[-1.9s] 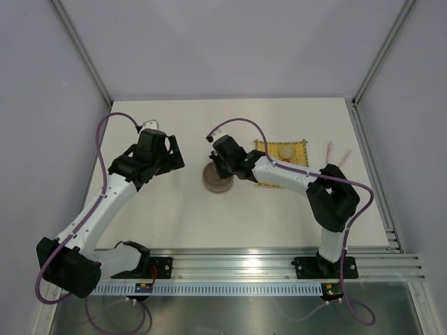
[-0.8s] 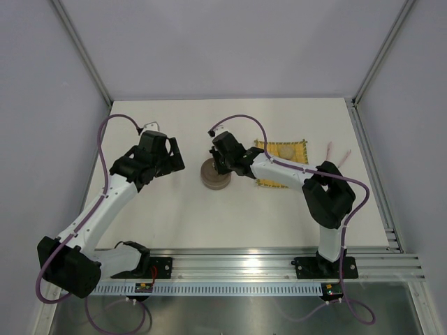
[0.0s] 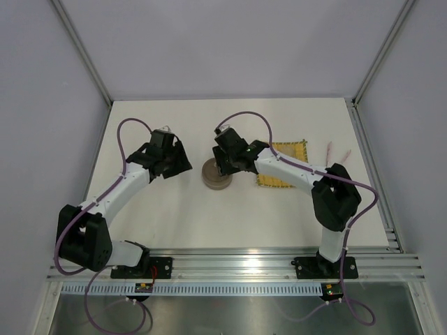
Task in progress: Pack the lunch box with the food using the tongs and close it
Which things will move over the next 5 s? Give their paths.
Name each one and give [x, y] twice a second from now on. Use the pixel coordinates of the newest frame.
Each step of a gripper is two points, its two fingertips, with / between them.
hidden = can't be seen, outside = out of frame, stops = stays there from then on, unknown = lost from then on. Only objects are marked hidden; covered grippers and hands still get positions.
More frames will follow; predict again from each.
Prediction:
robot's left gripper: [178, 172]/[191, 167] [184, 168]/[199, 164] [180, 167]/[192, 161] [190, 169]/[200, 161] [194, 166]/[203, 159] [195, 168]/[202, 162] [182, 161]/[188, 157] [196, 169]/[196, 169] [197, 172]/[198, 172] [197, 158]/[215, 157] [203, 165]/[218, 166]
robot's right gripper: [221, 171]/[230, 168] [234, 158]/[244, 157] [224, 164]/[233, 161] [218, 168]/[224, 165] [218, 168]/[218, 168] [215, 168]/[216, 168] [225, 158]/[225, 158] [225, 165]/[225, 165] [225, 168]/[225, 168] [232, 161]/[234, 161] [241, 172]/[247, 173]

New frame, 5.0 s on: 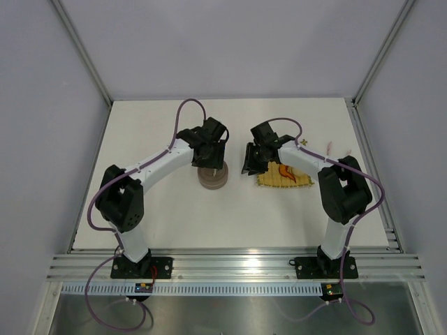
robot's left gripper: [204, 166]/[218, 167] [210, 167]/[217, 168] [214, 169]/[216, 169] [215, 168]/[216, 168] [217, 168]/[218, 168] [217, 168]/[218, 168] [216, 169]/[217, 169] [216, 169]/[217, 169] [216, 169]/[217, 169] [220, 171]/[221, 171] [216, 167]/[217, 167]
robot's right gripper: [243, 172]/[248, 173] [239, 171]/[245, 172] [237, 171]/[242, 172] [222, 172]/[232, 174] [225, 176]/[234, 180] [226, 177]/[237, 184] [227, 176]/[232, 180] [226, 175]/[231, 179] [234, 167]/[245, 175] [235, 173]/[240, 178] [233, 172]/[233, 172]

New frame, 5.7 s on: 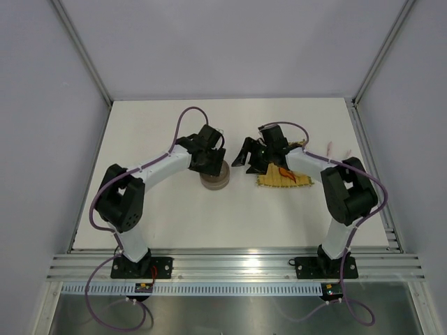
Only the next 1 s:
robot's left gripper: [202, 171]/[217, 175] [189, 165]/[213, 170] [161, 155]/[187, 154]
robot's right gripper: [234, 165]/[247, 171] [273, 142]/[296, 148] [294, 151]/[319, 158]

